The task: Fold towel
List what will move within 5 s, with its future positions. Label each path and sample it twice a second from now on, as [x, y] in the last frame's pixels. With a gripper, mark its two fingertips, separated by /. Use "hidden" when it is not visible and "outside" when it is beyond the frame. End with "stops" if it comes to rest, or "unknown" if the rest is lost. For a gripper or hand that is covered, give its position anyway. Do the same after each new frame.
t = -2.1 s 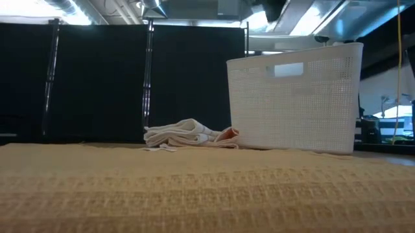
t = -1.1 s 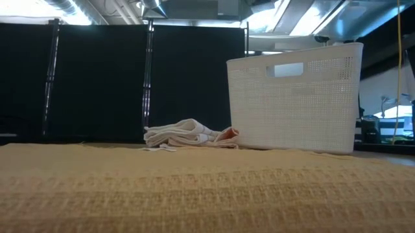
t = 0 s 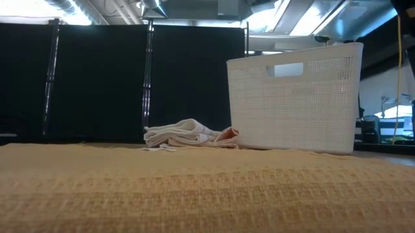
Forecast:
yellow waffle towel: [207, 188] [207, 188] [207, 188] [207, 188] [207, 188] [207, 159] [207, 116] [207, 122] [205, 135] [207, 145] [205, 154]
left gripper: outside outside outside outside outside outside outside outside [31, 115]/[34, 112] [31, 128]/[35, 125] [17, 132]/[30, 121]
right gripper: outside outside outside outside outside outside outside outside [316, 109]/[321, 110] [315, 119]/[320, 121] [312, 110]/[317, 111]

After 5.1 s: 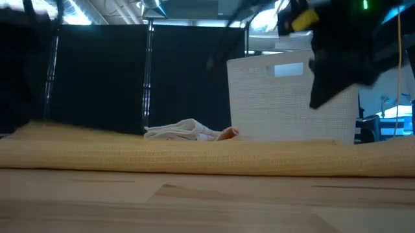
yellow waffle towel: [204, 155] [206, 156] [206, 156] [206, 156] [206, 156] [206, 155] [210, 137] [185, 128] [172, 123] [159, 118] [142, 114]
left gripper: [13, 132]/[29, 119] [11, 140]/[36, 138] [120, 143]/[134, 139] [146, 133]/[156, 129] [172, 123]/[179, 120] [198, 113]/[201, 110] [199, 147]/[205, 145] [193, 127]/[200, 123] [162, 135]/[171, 132] [142, 146]/[152, 142] [43, 129]/[53, 126]
right gripper: [311, 107]/[316, 108] [329, 100]/[335, 102] [376, 144]/[386, 145] [363, 144]/[373, 146] [350, 145]/[360, 148] [337, 146]/[347, 149] [288, 89]/[297, 93] [245, 56]/[254, 61] [227, 37]/[235, 44] [200, 16]/[207, 25] outside

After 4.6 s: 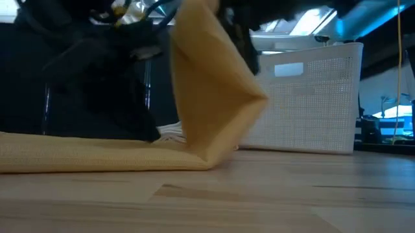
yellow waffle towel: [152, 116] [139, 113] [119, 113] [97, 119] [88, 124] [100, 143] [104, 150] stops
left gripper: [151, 142]/[160, 138] [16, 126]/[26, 123] [8, 137]/[14, 135] [8, 141]/[12, 139] [9, 141]/[14, 139] [2, 139]/[7, 137] outside [27, 94]/[60, 6] stops
right gripper: [184, 10]/[191, 19] outside [65, 31]/[70, 38] [59, 46]/[62, 53] [52, 56]/[54, 65] [32, 41]/[53, 73] [93, 90]/[117, 119] [138, 75]/[154, 91] [235, 31]/[244, 36] [268, 38]/[273, 39] [281, 58]/[284, 55]

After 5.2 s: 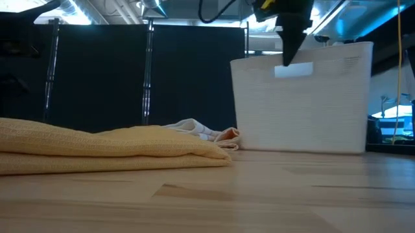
white plastic basket: [303, 101] [326, 92] [345, 84] stops
white striped towel: [182, 133] [182, 133] [182, 133] [182, 133] [182, 133] [182, 133] [182, 133] [182, 133] [184, 132] [187, 131] [203, 116]
orange and white towel: [210, 140] [210, 140] [210, 140] [210, 140] [210, 140] [210, 140] [210, 140] [210, 140] [211, 140] [214, 140] [220, 141]
left gripper: [29, 91]/[61, 3] [29, 91]/[61, 4] [29, 92]/[61, 5] [29, 92]/[61, 5] [41, 79]/[65, 4] [101, 50]/[104, 26] [171, 100]/[177, 92] [172, 138]/[181, 130] [184, 139]/[190, 133] [195, 138]/[199, 134] [208, 105]/[212, 101]
right gripper: [286, 66]/[288, 62] [335, 43]/[337, 39] [373, 25]/[377, 20] outside outside outside outside outside outside outside outside

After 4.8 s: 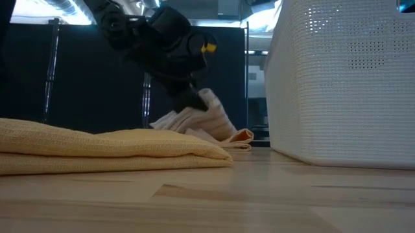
white striped towel: [198, 119] [211, 111] [205, 109] [200, 108] [198, 110] [200, 111] [210, 115] [213, 125] [212, 134] [187, 133] [157, 131]
orange and white towel: [220, 141] [221, 140] [218, 140] [215, 139] [215, 139] [215, 140] [226, 141] [234, 142] [236, 143] [214, 142] [188, 141]
left gripper: [204, 112]/[207, 108] [215, 95]/[219, 91] [208, 91]/[212, 88] [201, 88]/[205, 85] [195, 88]/[200, 85] [206, 95]/[210, 91] [222, 104]/[226, 101] [226, 103]/[231, 99] [212, 115]/[218, 112] [176, 131]/[183, 128] [154, 121]/[160, 118]

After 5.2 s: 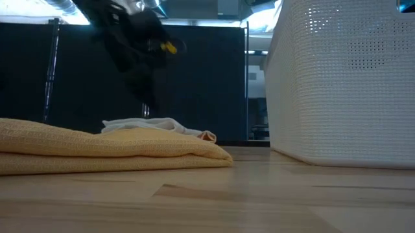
white plastic basket: [348, 83] [348, 83] [348, 83] [342, 83] [338, 83] [339, 83] [339, 83] [338, 82] [337, 82] [328, 77] [313, 70]
left gripper: [154, 111]/[158, 107] [156, 97]/[161, 93] [147, 105]/[151, 102] [144, 109]/[148, 106] stops
right gripper: outside outside [190, 45]/[202, 50] [191, 78]/[202, 81] [195, 85]/[204, 86] [204, 36]/[213, 38] outside outside outside outside [305, 21]/[309, 17]

